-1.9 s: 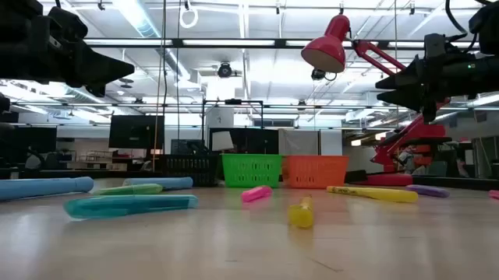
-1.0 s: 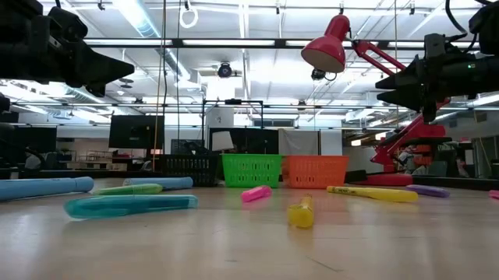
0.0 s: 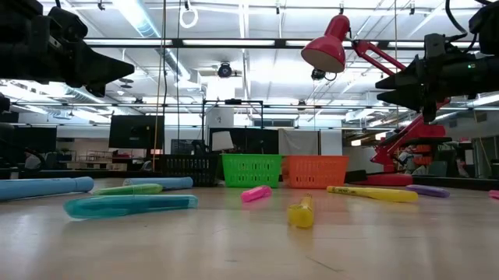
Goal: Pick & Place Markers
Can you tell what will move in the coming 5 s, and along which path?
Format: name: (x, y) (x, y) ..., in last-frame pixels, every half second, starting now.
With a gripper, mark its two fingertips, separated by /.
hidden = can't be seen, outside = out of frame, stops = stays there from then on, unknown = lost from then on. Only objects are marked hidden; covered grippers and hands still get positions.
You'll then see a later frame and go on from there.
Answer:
robot's left gripper: (134, 71)/(134, 71) (134, 71)/(134, 71) (133, 70)/(133, 70) (131, 55)/(122, 45) (130, 40)/(120, 16) (134, 26)/(132, 2) (136, 19)/outside (115, 7)/outside outside outside outside

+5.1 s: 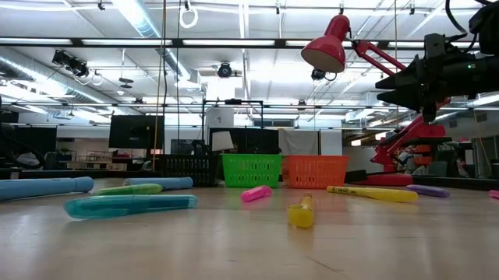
light blue marker: (42, 187) (42, 187) (42, 187) (42, 187) (42, 187) (42, 187) (48, 188) (76, 157) (119, 92) (133, 31) (133, 2)
robot's left gripper: outside (13, 28)/(51, 28) (8, 79)/(48, 82) outside/(30, 144) outside/(26, 200) outside/(26, 201) (6, 200)/(17, 201) (60, 167)/(68, 167) (104, 103)/(109, 100) (129, 41)/(129, 37) outside

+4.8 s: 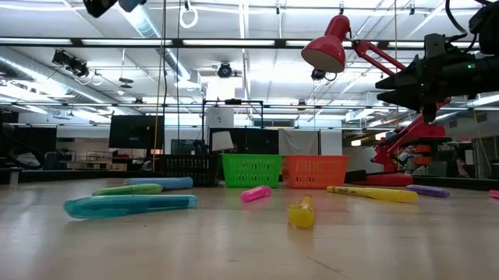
light blue marker: (133, 2) hidden hidden hidden hidden (227, 41) (231, 62) (232, 85) (232, 109) (239, 133) (241, 152)
robot's left gripper: outside outside outside outside (205, 16)/(209, 11) (225, 46)/(229, 44) (236, 71)/(241, 69) (224, 86)/(229, 85) (226, 111)/(231, 111) (234, 137)/(240, 137) (236, 158)/(242, 158)

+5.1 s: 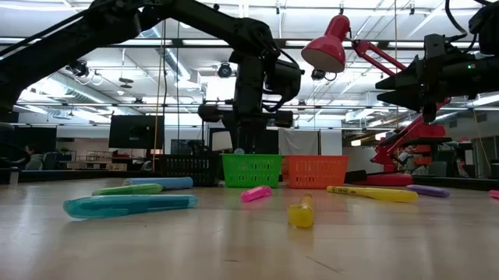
robot's left gripper: (237, 159)/(242, 160) (229, 160)/(250, 162) (230, 160)/(257, 162) (231, 140)/(256, 139) (226, 133)/(251, 132) (212, 114)/(237, 115) (210, 85)/(234, 81) (206, 52)/(217, 36) (134, 46)/(105, 28) (44, 33)/outside outside

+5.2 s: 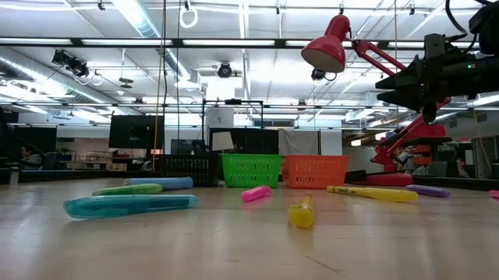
teal marker: hidden hidden hidden hidden hidden hidden hidden (55, 23) (58, 30) (110, 55) (172, 83)
robot's left gripper: outside outside outside outside outside outside outside outside (21, 25)/(19, 15) (101, 59)/(105, 54) (178, 90)/(184, 87)

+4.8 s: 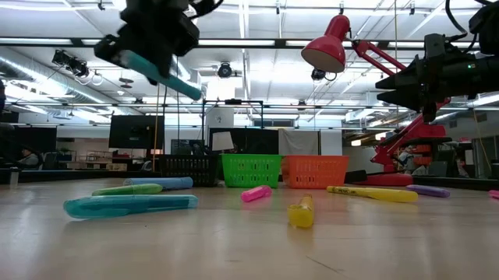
teal marker: (161, 75) (189, 96) (201, 109) (231, 111) (238, 119) (243, 146) (246, 160) hidden hidden hidden hidden
robot's left gripper: (156, 80)/(162, 76) (187, 100)/(192, 98) (196, 113)/(201, 111) (231, 115)/(235, 113) (238, 120)/(243, 119) (246, 151)/(251, 150) (244, 170)/(249, 169) (239, 170)/(257, 168) (245, 163)/(263, 159) (238, 135)/(255, 130) (218, 110)/(235, 106)

